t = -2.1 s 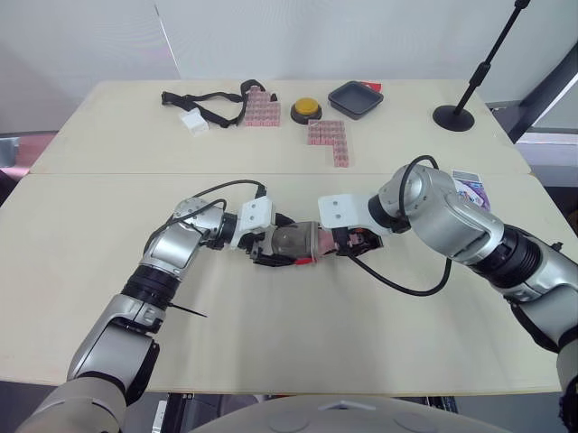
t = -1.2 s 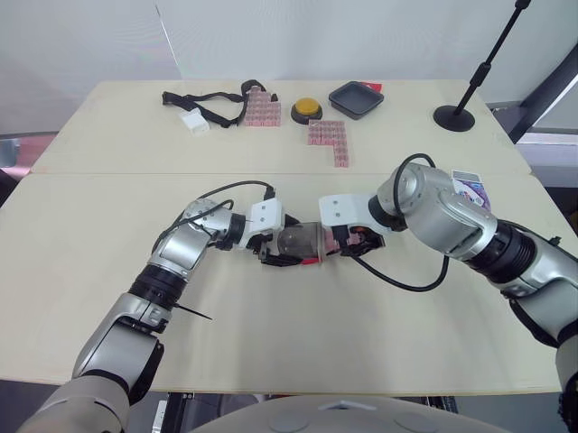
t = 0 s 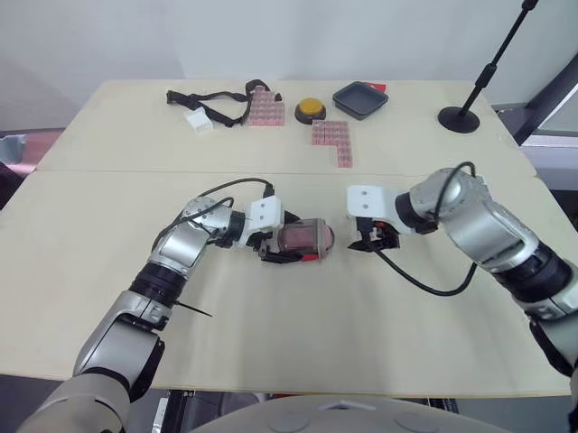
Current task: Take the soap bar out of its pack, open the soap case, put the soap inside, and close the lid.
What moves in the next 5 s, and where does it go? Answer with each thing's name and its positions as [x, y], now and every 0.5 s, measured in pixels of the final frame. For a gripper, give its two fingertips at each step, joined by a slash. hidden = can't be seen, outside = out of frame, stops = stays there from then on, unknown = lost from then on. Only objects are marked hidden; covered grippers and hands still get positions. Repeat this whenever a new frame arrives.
pink soap bar: [308, 237] [307, 237] [306, 237] [304, 237] [312, 222] [318, 215] [321, 216] [322, 216] [323, 215] [324, 215] [329, 220]
translucent gray soap case with red clasp: [304, 238] [303, 239] [302, 238] [301, 237] [308, 222] [314, 215] [319, 216] [320, 216] [321, 215] [323, 215] [327, 220]
left gripper: [303, 257]/[303, 221] [303, 258]/[302, 221] [301, 257]/[301, 220] [300, 256]/[299, 219] [308, 242]/[306, 203] [315, 235]/[312, 195] [320, 237]/[317, 198] [321, 236]/[319, 197] [322, 235]/[320, 196] [324, 235]/[321, 194] [318, 228]/[314, 186]
right gripper: [347, 247]/[348, 221] [337, 238]/[338, 230] [335, 236]/[337, 234] [340, 234]/[341, 231] [345, 237]/[355, 227] [341, 235]/[355, 223] [324, 228]/[339, 218] [317, 223]/[331, 218] [317, 222]/[331, 218] [317, 222]/[331, 219] [323, 228]/[335, 223]

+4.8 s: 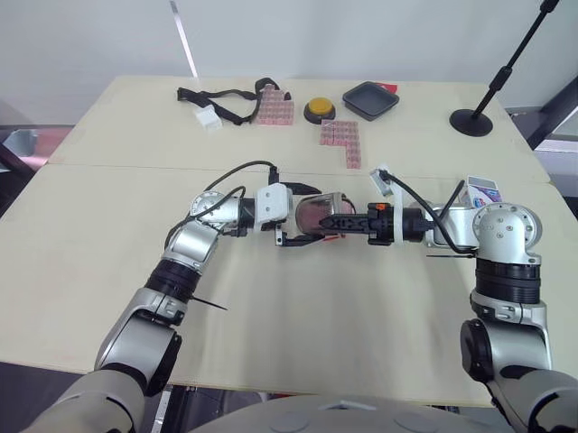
pink soap bar: [325, 215] [336, 227] [358, 218] [350, 227] [345, 231] [344, 230] [344, 230] [344, 230] [334, 233] [314, 239] [307, 243]
translucent gray soap case with red clasp: [323, 215] [333, 228] [353, 219] [347, 230] [342, 233] [342, 233] [342, 232] [342, 232] [333, 235] [314, 240] [307, 244]
left gripper: [325, 236]/[322, 192] [306, 215]/[302, 177] [321, 225]/[316, 189] [341, 241]/[335, 202] [350, 250]/[344, 207] [352, 251]/[344, 208] [351, 248]/[344, 213] [350, 243]/[344, 219] [337, 245]/[332, 220] [313, 251]/[309, 224] [307, 255]/[302, 229]
right gripper: [319, 223]/[331, 219] [329, 236]/[340, 228] [358, 233]/[360, 207] [353, 243]/[353, 218] [350, 246]/[348, 222] [350, 245]/[347, 221] [350, 245]/[347, 221] [348, 246]/[346, 220] [348, 252]/[348, 220] [356, 261]/[361, 222] [374, 262]/[386, 223]

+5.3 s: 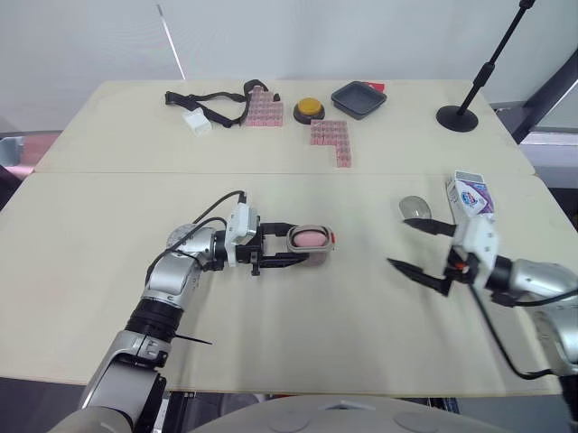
pink soap bar: [310, 244] [319, 248] [327, 250] [330, 249] [331, 248] [332, 249] [335, 244] stops
translucent gray soap case with red clasp: [311, 244] [320, 248] [328, 250] [331, 249] [331, 248] stops
clear domed soap case lid: [415, 210] [418, 212] [421, 214] [425, 216] [425, 216] [413, 200] [366, 209] [349, 224] [338, 233] [336, 234] [334, 234]
left gripper: [310, 255]/[305, 229] [319, 260]/[315, 232] [327, 263]/[323, 234] [330, 262]/[325, 233] [330, 261]/[326, 233] [331, 262]/[328, 233] [335, 256]/[331, 228] stops
right gripper: [387, 259]/[403, 221] [406, 234]/[418, 213] [418, 215]/[429, 206] [407, 215]/[425, 200] [409, 217]/[423, 203] [406, 208]/[421, 191] [373, 225]/[369, 198] [358, 238]/[354, 211] [347, 246]/[344, 220] [342, 246]/[340, 220] [338, 245]/[336, 220]

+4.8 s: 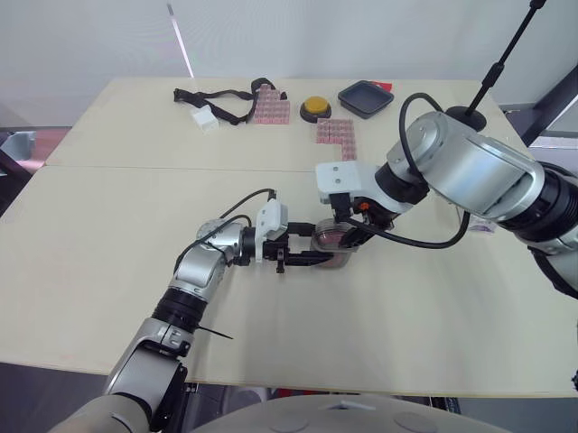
right gripper: [339, 245]/[337, 220] [336, 245]/[335, 220] [337, 251]/[334, 219] [352, 261]/[347, 218] [373, 255]/[370, 222] [375, 240]/[377, 226] [375, 208]/[377, 201] [355, 183]/[356, 180] [311, 205]/[313, 201] [309, 218]/[310, 215] [314, 224]/[316, 220]

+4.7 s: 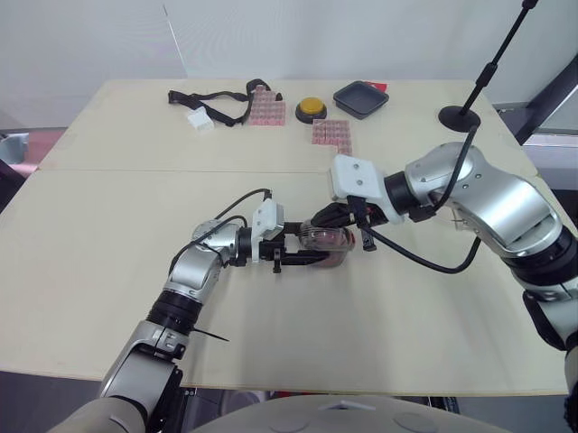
right gripper: [310, 224]/[312, 220] [318, 224]/[319, 220] [327, 224]/[327, 220] [320, 220]/[321, 217] [310, 222]/[311, 219] [305, 228]/[306, 224] [308, 231]/[310, 227] [306, 228]/[308, 224] [300, 230]/[302, 226] [296, 232]/[298, 228] [302, 230]/[304, 226]

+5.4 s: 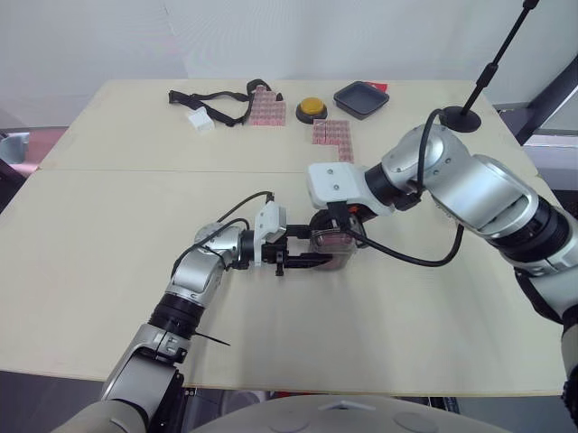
right gripper: [308, 227]/[310, 224] [316, 228]/[317, 224] [323, 228]/[325, 225] [323, 226]/[325, 223] [322, 220]/[323, 217] [321, 216]/[322, 206] [328, 237]/[328, 201] [331, 255]/[331, 212] [332, 255]/[333, 217] [333, 250]/[336, 221] [342, 253]/[344, 224]

